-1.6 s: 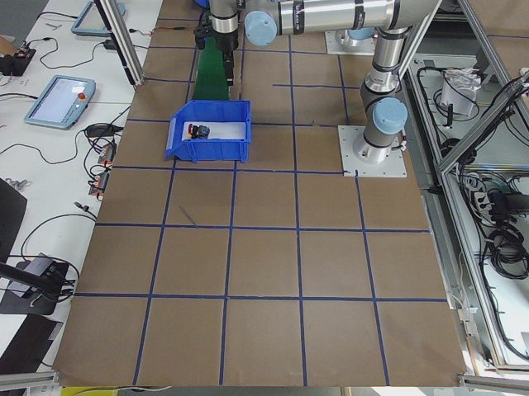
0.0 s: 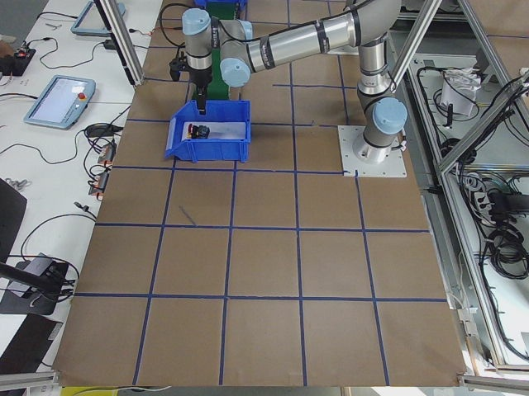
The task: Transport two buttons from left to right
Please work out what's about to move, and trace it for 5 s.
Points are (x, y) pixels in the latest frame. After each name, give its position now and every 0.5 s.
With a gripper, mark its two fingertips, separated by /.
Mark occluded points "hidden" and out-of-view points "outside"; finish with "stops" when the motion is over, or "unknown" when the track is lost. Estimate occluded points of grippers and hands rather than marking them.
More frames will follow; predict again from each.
red-capped black push button: (198, 130) (198, 130) (198, 130) (198, 130) (198, 130) (198, 130) (198, 130) (198, 130) (198, 130) (196, 127) (200, 110)
robot's left gripper: (204, 114)/(205, 98) (200, 120)/(203, 104) (201, 124)/(205, 108) (202, 127)/(206, 111) (202, 130)/(206, 114) (202, 132)/(206, 115) (203, 133)/(207, 117) (202, 136)/(206, 119) (203, 137)/(206, 122) (201, 135)/(203, 127) (204, 121)/(205, 114)

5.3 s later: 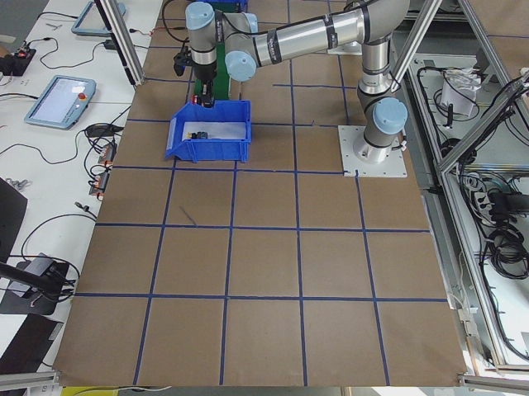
red-capped black push button: (203, 101) (203, 88) (204, 85) (206, 89) (207, 89) (207, 87) hidden hidden hidden hidden hidden
robot's left gripper: (209, 107)/(210, 100) (208, 92)/(209, 86) (206, 91)/(207, 84) (207, 93)/(209, 84) (203, 94)/(207, 81) (207, 109)/(208, 95) (207, 120)/(207, 104) (201, 128)/(202, 111) (195, 131)/(197, 115) (192, 135)/(194, 119) (193, 137)/(195, 122)

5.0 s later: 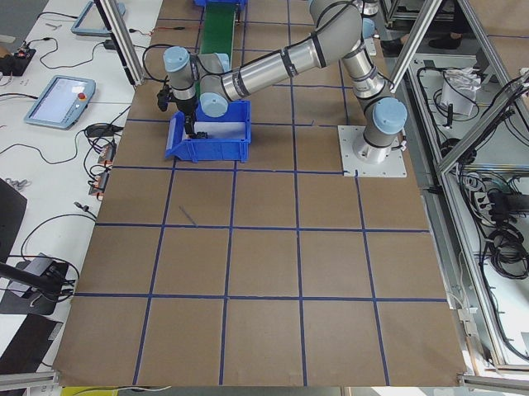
yellow-capped black push button: (197, 135) (197, 135) (197, 135) (197, 135) (197, 124) (198, 111) (201, 102) (204, 92) (206, 87) (206, 91) (206, 96)
robot's left gripper: (193, 137)/(194, 122) (196, 141)/(197, 126) (197, 142)/(198, 127) (199, 143)/(200, 129) (197, 135)/(198, 127) (201, 117)/(201, 110) (208, 95)/(209, 88) (211, 88)/(211, 81) (208, 93)/(208, 87) stops
robot's right gripper: outside outside outside outside outside outside outside (235, 15)/(235, 3) (225, 31)/(224, 19) (218, 43)/(217, 31) (216, 52)/(215, 40)

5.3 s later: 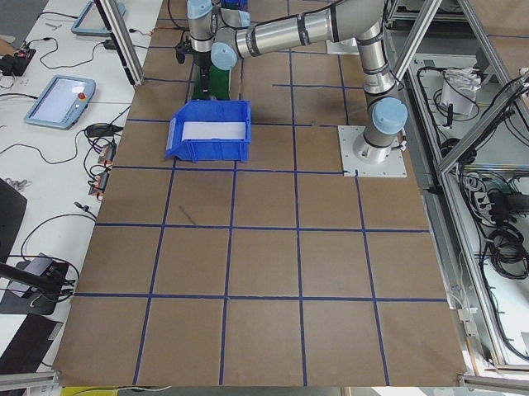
yellow-capped black push button: (207, 99) (207, 98) (208, 97) (208, 95) (208, 93) (208, 90) (209, 88) (209, 86) (210, 84) stops
robot's left gripper: (206, 95)/(207, 81) (210, 89)/(211, 76) (224, 77)/(223, 63) (234, 70)/(232, 57) (235, 70)/(232, 56) (236, 69)/(234, 53) (237, 71)/(235, 56) (238, 69)/(236, 54) (237, 68)/(235, 52) stops
robot's right gripper: (217, 56)/(216, 44) (218, 58)/(217, 47) (217, 56)/(216, 50) (211, 35)/(211, 31) outside outside outside outside outside outside outside

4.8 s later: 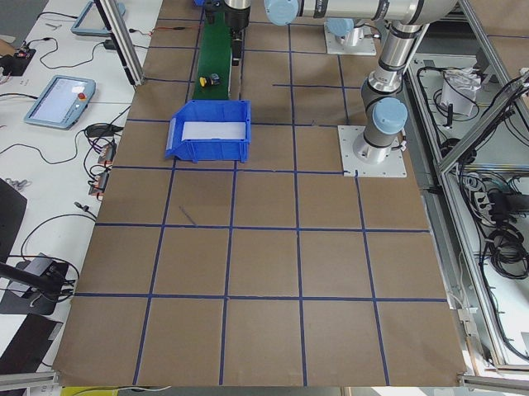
yellow-capped black push button: (210, 80) (210, 78) (210, 76) (210, 74) (211, 72) (211, 70) (211, 67) (212, 65) (212, 63) stops
robot's left gripper: (235, 66)/(233, 49) (235, 65)/(233, 49) (238, 64)/(236, 47) (238, 64)/(236, 47) (239, 63)/(237, 45) (238, 61)/(236, 43) (240, 59)/(237, 41) (240, 60)/(238, 41) (240, 54)/(238, 35) stops
robot's right gripper: outside outside outside outside outside outside (209, 3)/outside (213, 21)/(213, 11) (216, 39)/(215, 29) (217, 55)/(215, 44) (216, 59)/(212, 48)

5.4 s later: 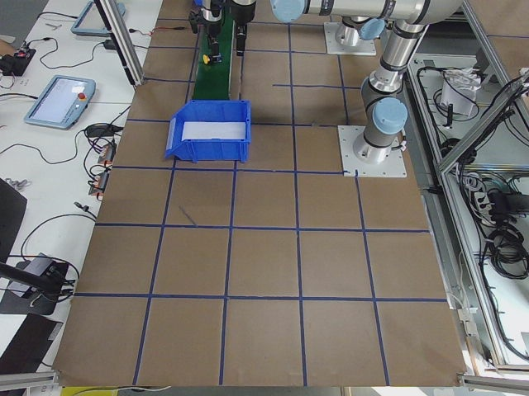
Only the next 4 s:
yellow-capped black push button: (212, 59) (212, 56) (212, 53) (212, 46) (209, 12) hidden hidden hidden hidden
robot's right gripper: (214, 62)/(211, 50) (213, 61)/(210, 51) (212, 58)/(211, 54) (210, 52)/(208, 48) (206, 17)/(206, 13) outside outside outside outside

